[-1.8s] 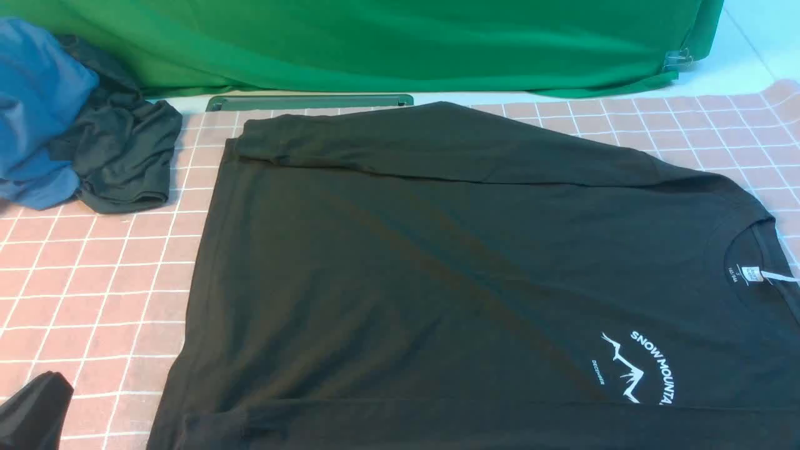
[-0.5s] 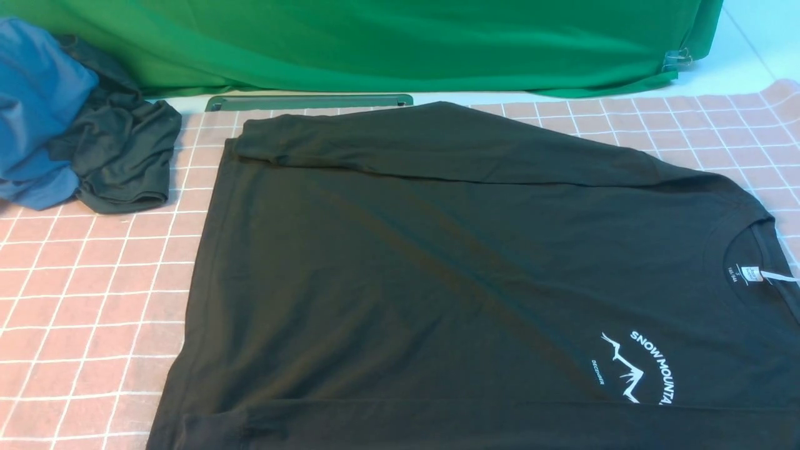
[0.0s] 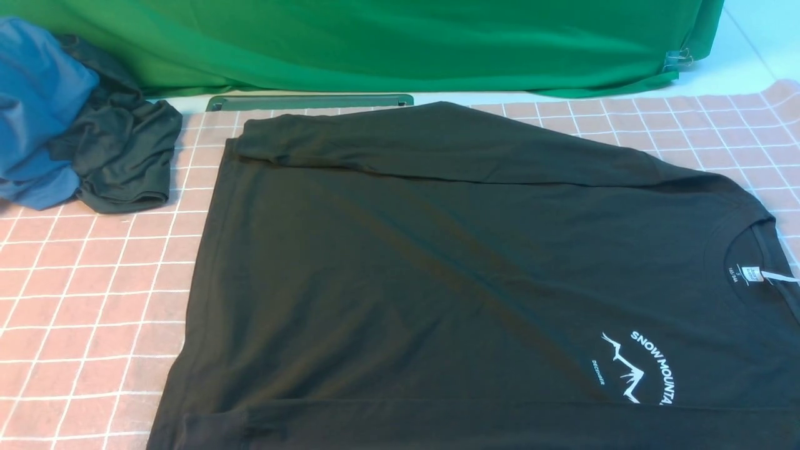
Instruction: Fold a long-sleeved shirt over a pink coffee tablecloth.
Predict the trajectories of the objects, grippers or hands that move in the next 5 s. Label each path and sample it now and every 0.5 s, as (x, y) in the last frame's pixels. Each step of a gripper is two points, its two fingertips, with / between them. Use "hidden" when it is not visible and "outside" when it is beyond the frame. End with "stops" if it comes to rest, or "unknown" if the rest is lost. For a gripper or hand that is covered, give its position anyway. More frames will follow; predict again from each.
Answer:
robot's left gripper: outside (137, 442)/(139, 442) (160, 429)/(162, 428) (163, 431)/(193, 426) (185, 437)/(222, 433) (192, 409)/(198, 408) (173, 432)/(181, 431) (73, 447)/(121, 441) outside outside outside
robot's right gripper: outside outside (716, 274)/(720, 272) (634, 276)/(639, 272) stops

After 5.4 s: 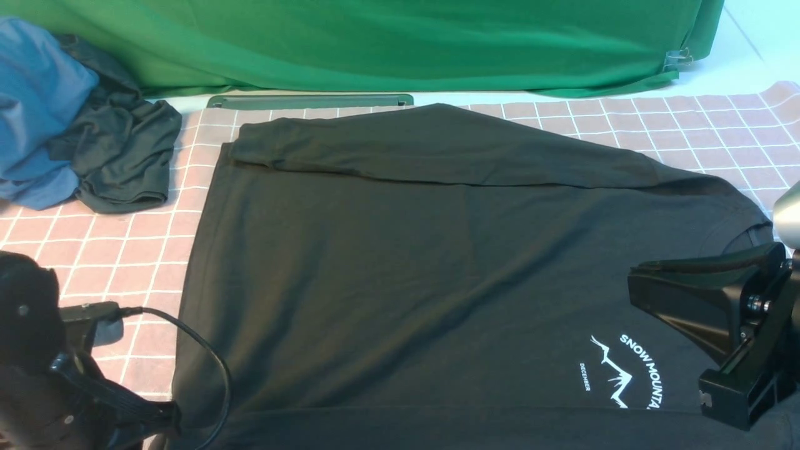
dark long-sleeved shirt: (470, 302) (470, 302) (466, 303) (462, 304) (459, 305) (459, 305) (458, 305) (453, 303) (447, 299) stops
robot's left gripper: outside outside outside outside (119, 430)/(171, 419) (129, 444)/(178, 438) outside (153, 306)/(158, 306) (177, 213)/(182, 213) (190, 175)/(195, 175) (176, 156)/(208, 155)

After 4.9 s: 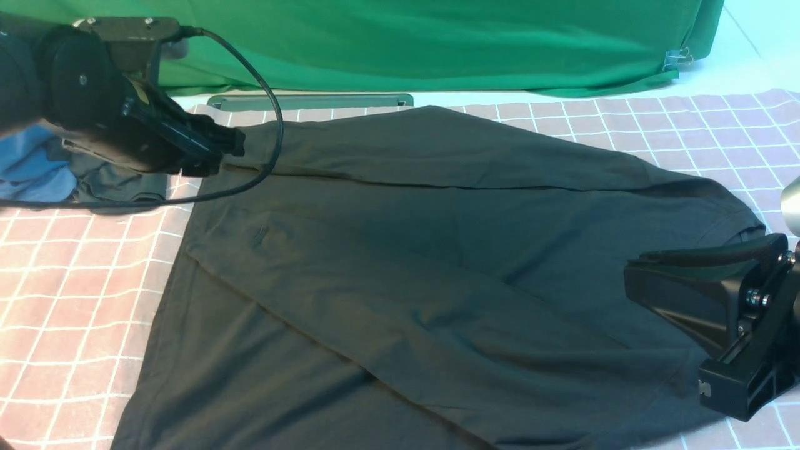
robot's left gripper: (180, 160)/(212, 162) (206, 119)/(207, 118) (211, 137)/(246, 127) (230, 155)/(246, 152) (214, 119)/(216, 119) (185, 124)/(188, 123) (178, 266)/(182, 265) (171, 283)/(175, 282) (164, 325)/(173, 322) (197, 269)/(220, 263) (307, 256)/(308, 256)
robot's right gripper: (628, 270)/(642, 260) (630, 279)/(644, 269) (630, 281)/(644, 270) (630, 281)/(644, 271) (630, 282)/(644, 272) (697, 251)/(714, 242) (765, 228)/(771, 226) (766, 225)/(773, 223) (764, 225)/(773, 222) (794, 192)/(799, 191) (675, 203)/(678, 203)

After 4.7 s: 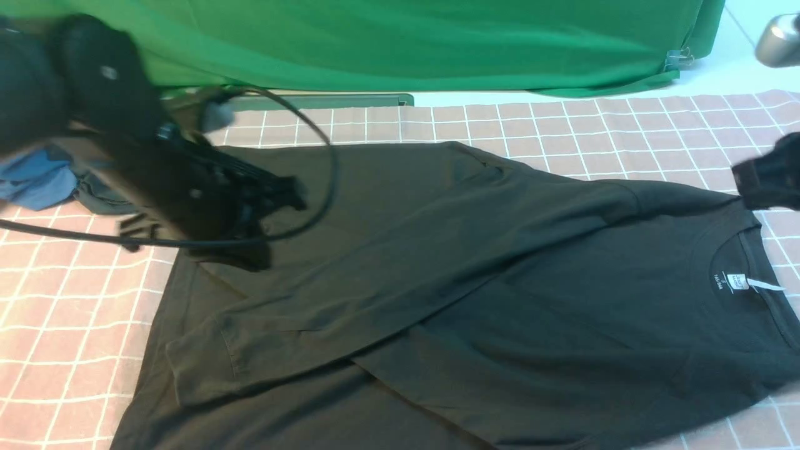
robot's left gripper: (259, 259)/(261, 258) (322, 268)/(323, 268) (327, 295)/(329, 295) (314, 230)/(315, 230) (307, 214)/(308, 214) (306, 218)/(307, 218) (304, 225)/(305, 225) (284, 225)/(286, 225) outside outside outside
robot's right gripper: (748, 192)/(752, 191) (638, 205)/(641, 205) (596, 180)/(599, 180) (648, 187)/(652, 187) (615, 207)/(646, 210) (605, 199)/(609, 199) (665, 196)/(669, 196) (672, 188)/(711, 184) (750, 202)/(753, 201) (739, 249)/(742, 249) (728, 238)/(732, 238)

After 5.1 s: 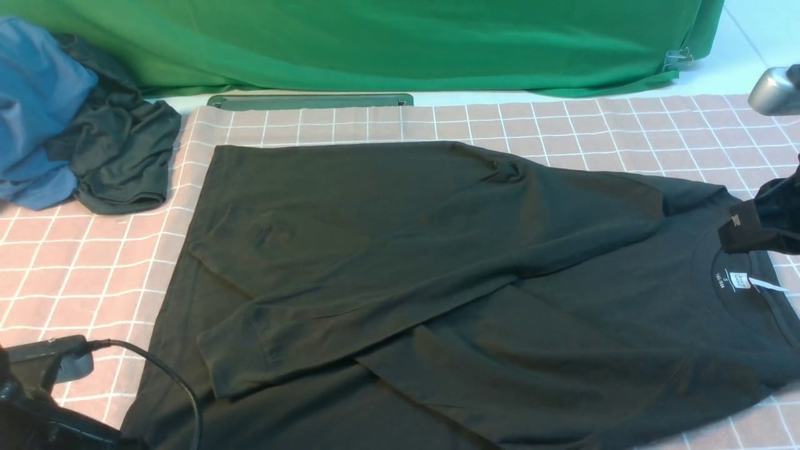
dark long-sleeved shirt: (444, 305) (443, 306) (441, 306) (439, 306) (437, 306) (450, 270) (467, 225) (467, 212) (462, 206) stops
robot's left gripper: outside outside outside outside outside (84, 320)/(88, 319) (185, 150)/(188, 149) (214, 136)/(216, 134) (214, 129)/(217, 128) (214, 131)/(216, 130) (208, 139)/(224, 132)
robot's right gripper: (727, 236)/(731, 236) (725, 236)/(729, 235) (722, 343)/(733, 340) outside/(680, 410) (628, 438)/(641, 415) (647, 346)/(650, 341) (632, 183)/(636, 180) (586, 162)/(600, 151) (499, 175)/(501, 174) (474, 148)/(476, 147) (475, 126)/(477, 125)

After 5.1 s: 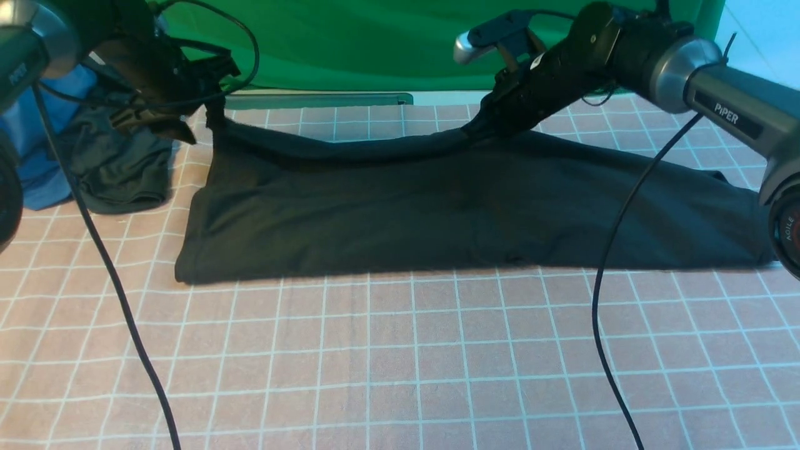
dark long-sleeved shirt: (460, 204) (460, 204) (459, 203) (459, 203) (459, 202) (459, 202) (456, 204) (424, 212) (406, 217) stops
robot's left gripper: (192, 133)/(220, 119) (225, 108)/(228, 107) (328, 167)/(329, 167) (281, 115)/(282, 115) (176, 169)/(177, 168) (175, 241)/(210, 228) (194, 268)/(211, 263) (121, 248)/(124, 248) (92, 247)/(129, 241) (98, 247)/(132, 241) (102, 249)/(128, 244)
robot's right gripper: (476, 128)/(478, 127) (499, 126)/(501, 125) (491, 151)/(493, 150) (520, 126)/(523, 124) (672, 112)/(676, 110) (693, 141)/(697, 140) (688, 133)/(692, 133) (724, 145)/(743, 143) (688, 199)/(717, 198) (695, 207)/(702, 206) (706, 155)/(713, 154)

